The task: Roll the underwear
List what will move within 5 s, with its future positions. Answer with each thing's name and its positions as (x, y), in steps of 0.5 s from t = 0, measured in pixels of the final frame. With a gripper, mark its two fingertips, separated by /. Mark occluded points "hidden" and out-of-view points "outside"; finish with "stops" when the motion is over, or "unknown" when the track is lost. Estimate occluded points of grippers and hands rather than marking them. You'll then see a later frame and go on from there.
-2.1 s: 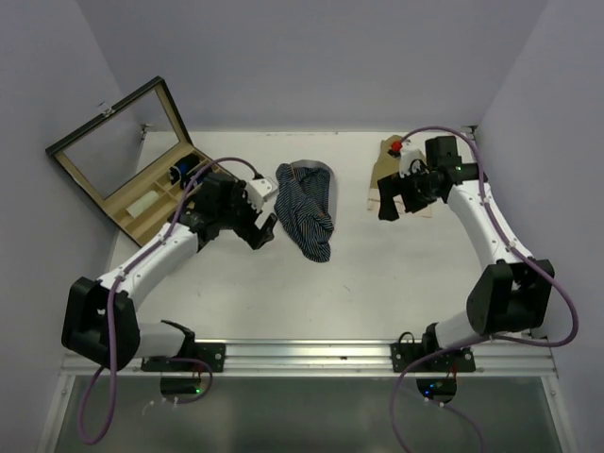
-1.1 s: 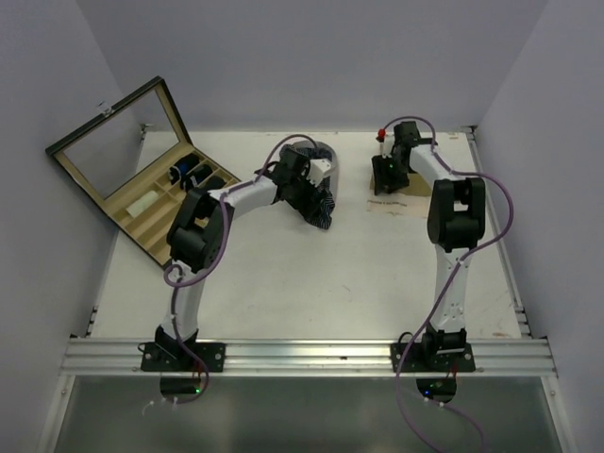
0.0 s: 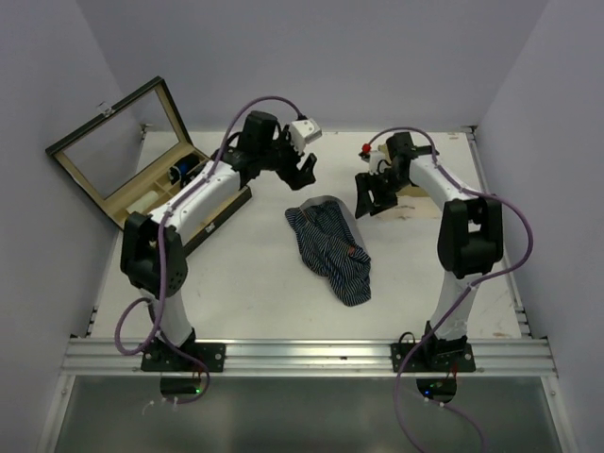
navy striped underwear: (332, 246) (332, 246) (329, 244) (308, 230) (301, 226) (297, 225) (288, 218) (299, 204) (315, 197) (317, 231) (313, 260)
robot's left gripper: (303, 164)/(316, 182) (299, 199)/(307, 209) (297, 205)/(297, 205) (289, 173)/(289, 173) (288, 170)/(288, 170) (289, 169)/(289, 169) (288, 160)/(288, 160) (272, 139)/(272, 139) (255, 142)/(255, 142) (251, 200)/(251, 200) (277, 219)/(282, 222)
robot's right gripper: (357, 217)/(371, 214) (361, 250)/(375, 247) (368, 254)/(368, 254) (358, 232)/(368, 228) (337, 225)/(347, 225) (312, 221)/(324, 218) (305, 224)/(308, 222) (334, 206)/(334, 206) (366, 181)/(366, 181) (361, 223)/(361, 223) (335, 222)/(342, 216)

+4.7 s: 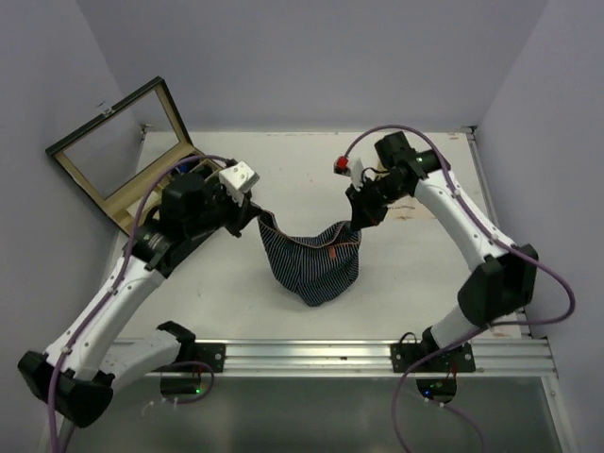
navy striped underwear: (313, 260) (312, 260) (312, 260) (312, 260) (315, 261) (326, 265) (334, 269) (339, 273) (341, 270) (341, 263) (327, 211)
robot's left gripper: (262, 209)/(262, 209) (270, 202)/(280, 208) (255, 197)/(259, 213) (246, 197)/(249, 214) (241, 206)/(238, 226) (269, 205)/(259, 226) (296, 210)/(283, 227) (313, 221)/(304, 230) (307, 233)/(300, 239) (300, 226)/(300, 226) (260, 172)/(260, 172)
robot's right gripper: (352, 227)/(352, 227) (350, 205)/(359, 201) (340, 243)/(351, 235) (340, 240)/(349, 235) (346, 233)/(346, 233) (367, 255)/(367, 254) (379, 268)/(379, 268) (385, 268)/(385, 267) (384, 265)/(384, 265) (386, 255)/(386, 255) (385, 193)/(385, 193)

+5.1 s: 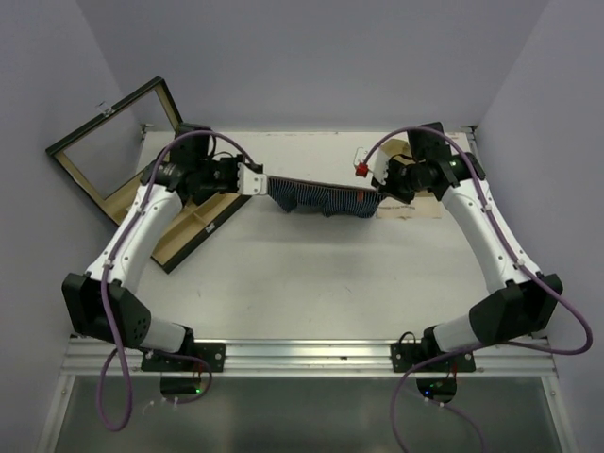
navy striped underwear: (323, 197) (312, 254) (305, 244) (302, 240) (303, 241) (306, 243) (307, 246) (312, 258) stops
robot's left gripper: (257, 176)/(257, 176) (243, 215)/(243, 215) (265, 183)/(268, 188) (251, 187)/(258, 196) (257, 226)/(262, 231) (285, 201)/(291, 209) (271, 215)/(277, 224) (287, 231)/(291, 239) (270, 169)/(278, 180) (273, 184)/(280, 193) (274, 183)/(280, 191)
robot's right gripper: (385, 193)/(385, 193) (386, 225)/(387, 225) (361, 210)/(364, 204) (349, 208)/(353, 205) (349, 258)/(350, 258) (326, 250)/(329, 248) (345, 257)/(346, 256) (334, 282)/(337, 281) (336, 189)/(349, 186) (336, 200)/(351, 197) (342, 203)/(343, 203)

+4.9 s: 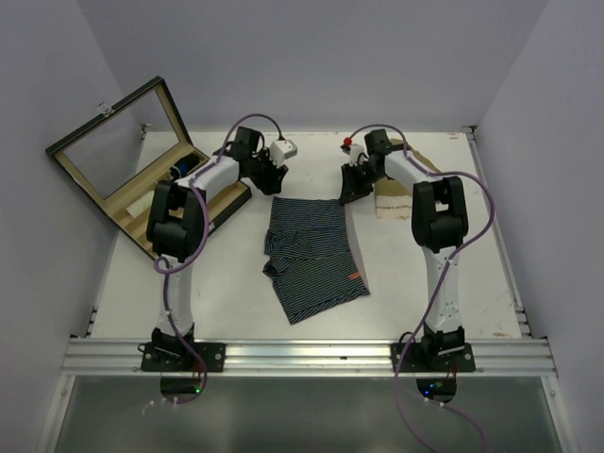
navy striped underwear: (313, 258) (313, 258) (313, 258) (313, 258) (313, 258) (313, 258) (304, 233) (307, 234) (308, 250) (307, 255) (307, 258)
robot's left gripper: (273, 182)/(280, 191) (277, 190)/(281, 195) (277, 193)/(281, 198) (278, 195)/(279, 195) (275, 192)/(280, 197) (277, 199)/(277, 199) (277, 171)/(277, 171) (271, 177)/(271, 177) (270, 206)/(270, 206) (268, 254)/(268, 254) (268, 273)/(268, 273)
robot's right gripper: (341, 203)/(343, 203) (342, 203)/(343, 203) (342, 204)/(343, 204) (342, 204)/(343, 204) (342, 204)/(343, 204) (342, 204)/(343, 204) (342, 190)/(343, 189) (344, 188)/(345, 187) (344, 224)/(344, 224) (346, 255)/(346, 255) (347, 270)/(347, 270)

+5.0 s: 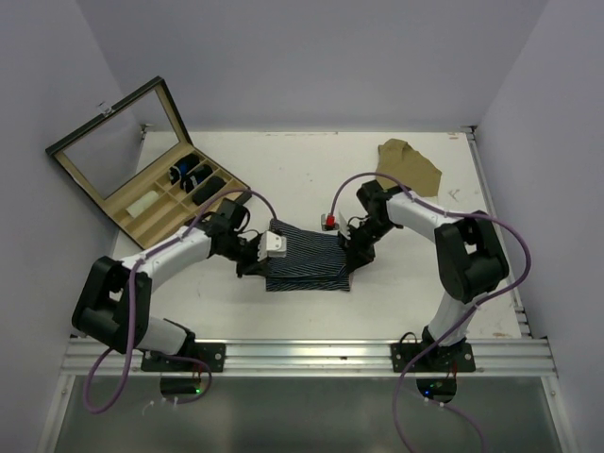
navy striped underwear: (307, 259) (308, 263) (310, 265) (310, 265) (310, 264) (311, 265) (312, 265) (305, 273) (300, 260) stops
robot's left gripper: (268, 274)/(268, 274) (272, 288)/(272, 288) (273, 294)/(271, 303) (279, 258)/(281, 265) (282, 260)/(285, 265) (283, 210)/(287, 220) (280, 223)/(283, 229) (270, 231)/(274, 237) (278, 202)/(284, 212) (298, 230)/(298, 245) (300, 249)/(299, 264)
robot's right gripper: (347, 270)/(347, 270) (351, 279)/(350, 273) (347, 265)/(346, 257) (340, 271)/(340, 269) (338, 280)/(340, 277) (340, 228)/(343, 225) (345, 239)/(347, 238) (345, 257)/(346, 256) (350, 242)/(352, 240) (352, 256)/(358, 254) (358, 266)/(365, 265)

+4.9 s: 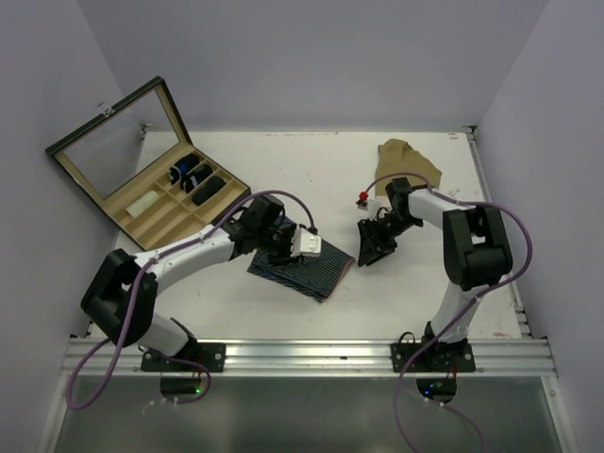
robot's left gripper: (300, 249)/(299, 264) (301, 243)/(302, 257) (304, 260)/(304, 274) (317, 271)/(316, 284) (324, 274)/(322, 287) (327, 274)/(325, 285) (326, 281)/(326, 281) (323, 283)/(323, 283) (319, 288)/(319, 288) (322, 291)/(321, 294) (328, 283)/(326, 293)
robot's right gripper: (359, 264)/(366, 264) (349, 260)/(351, 261) (345, 252)/(347, 253) (344, 253)/(345, 254) (345, 253)/(345, 253) (343, 253)/(343, 253) (343, 253)/(343, 253) (343, 253)/(343, 253) (343, 253)/(343, 253) (345, 252)/(345, 252) (360, 244)/(360, 244)

